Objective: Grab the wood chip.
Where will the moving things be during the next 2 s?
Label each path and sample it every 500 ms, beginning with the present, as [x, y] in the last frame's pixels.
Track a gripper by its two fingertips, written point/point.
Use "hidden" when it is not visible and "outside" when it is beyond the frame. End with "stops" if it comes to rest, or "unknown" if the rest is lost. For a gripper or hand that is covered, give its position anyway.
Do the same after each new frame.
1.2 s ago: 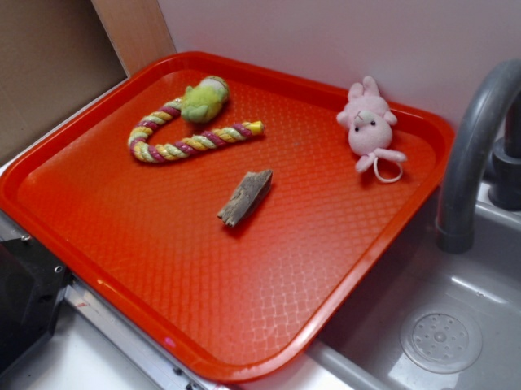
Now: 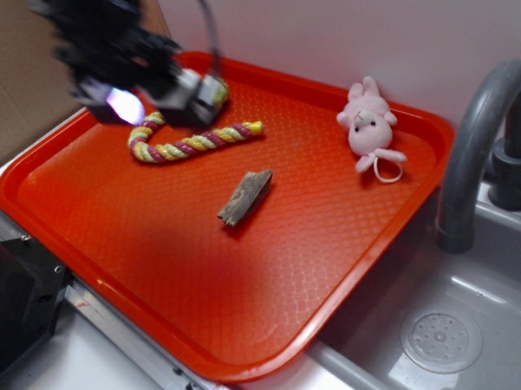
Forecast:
brown wood chip: [245, 197] [248, 201] [252, 204] [240, 212] [227, 218]
robot's right gripper: [137, 121]/[195, 125] [238, 183]/[292, 195] [266, 198]/[312, 211] [266, 207]/[297, 219] [238, 160]/[266, 169]

